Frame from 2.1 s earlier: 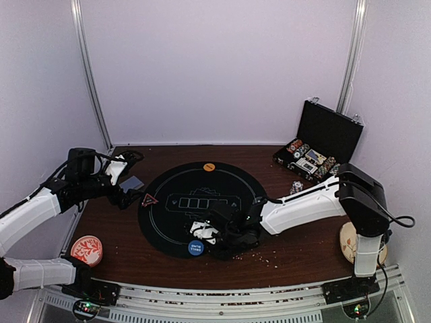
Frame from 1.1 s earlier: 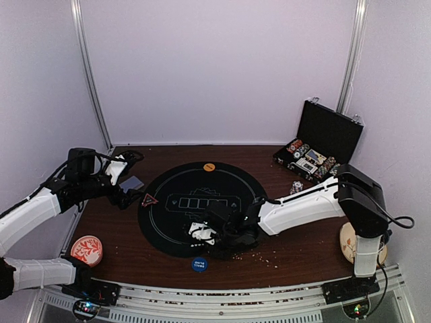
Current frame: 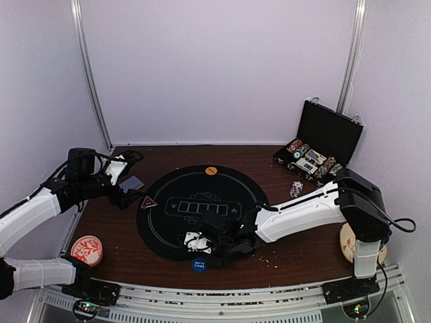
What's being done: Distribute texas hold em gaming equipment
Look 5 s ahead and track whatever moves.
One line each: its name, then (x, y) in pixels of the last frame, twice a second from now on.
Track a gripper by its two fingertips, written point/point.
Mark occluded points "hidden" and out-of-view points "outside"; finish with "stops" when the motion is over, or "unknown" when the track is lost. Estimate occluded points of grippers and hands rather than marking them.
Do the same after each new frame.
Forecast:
blue small blind button: (199, 264) (196, 272) (193, 279) (190, 285) hidden hidden hidden hidden hidden hidden hidden
round black poker mat: (203, 213) (203, 216) (203, 220) stops
right gripper: (183, 245)/(207, 261) (182, 252)/(207, 269) (181, 258)/(206, 276) (179, 263)/(204, 283) (174, 256)/(191, 287) (169, 254)/(179, 291) (172, 256)/(180, 292) (176, 257)/(181, 294) (174, 259)/(181, 295) (173, 262)/(181, 296) (172, 262)/(181, 296)

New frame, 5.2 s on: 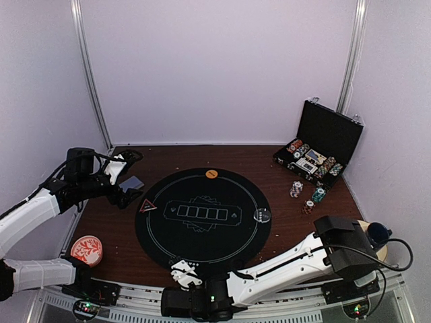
right gripper: (172, 262)/(181, 296) (185, 222)/(186, 256) (197, 195)/(192, 226) (183, 223)/(194, 254) (171, 252)/(187, 277) (171, 253)/(190, 273) (174, 255)/(195, 273) (174, 260)/(197, 278) (172, 264)/(197, 283) (189, 242)/(207, 269) (214, 224)/(224, 256)

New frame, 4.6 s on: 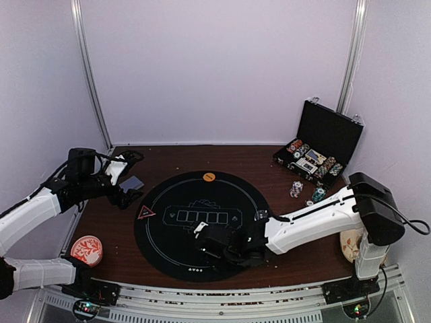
right gripper: (195, 233)/(210, 264) (221, 221)/(229, 253) (222, 226)/(231, 258) (222, 232)/(230, 257) (222, 238)/(229, 256) (219, 243)/(227, 257) (205, 253)/(212, 268) (192, 262)/(200, 276) (185, 260)/(195, 282) (184, 249)/(195, 282) (233, 205)/(239, 229)

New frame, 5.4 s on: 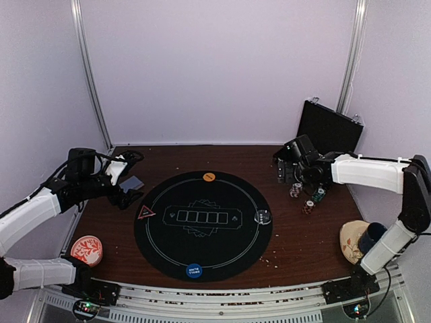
right gripper: (279, 166)/(281, 182) (287, 174)/(286, 188) (288, 177)/(287, 191) (289, 177)/(288, 190) (290, 178)/(290, 189) (291, 180)/(290, 191) (292, 180)/(291, 192) (292, 180)/(291, 192) (292, 179)/(291, 190) (286, 183)/(285, 193) (246, 209)/(248, 221)

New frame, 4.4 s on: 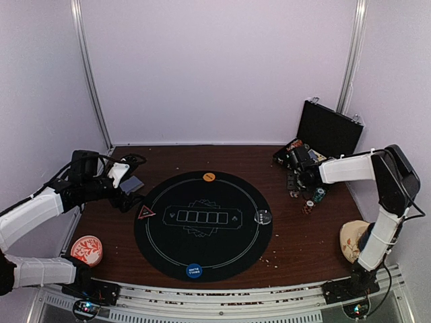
right gripper: (291, 179)/(290, 190) (251, 206)/(253, 217) (211, 232)/(216, 244) (185, 252)/(191, 264) (172, 264)/(179, 276) (173, 266)/(180, 277) (173, 265)/(180, 278) (170, 259)/(180, 278) (178, 232)/(187, 257) (252, 171)/(255, 188) (275, 173)/(276, 189)

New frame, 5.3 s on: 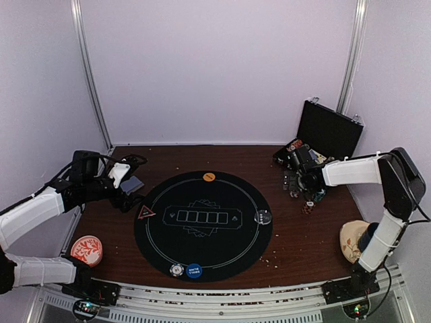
right gripper: (286, 175)/(286, 190) (289, 179)/(289, 194) (290, 181)/(289, 194) (290, 183)/(290, 195) (291, 184)/(290, 195) (290, 184)/(290, 194) (290, 183)/(289, 194) (283, 180)/(283, 190) (257, 172)/(258, 183) (209, 175)/(211, 186) (187, 187)/(189, 198)

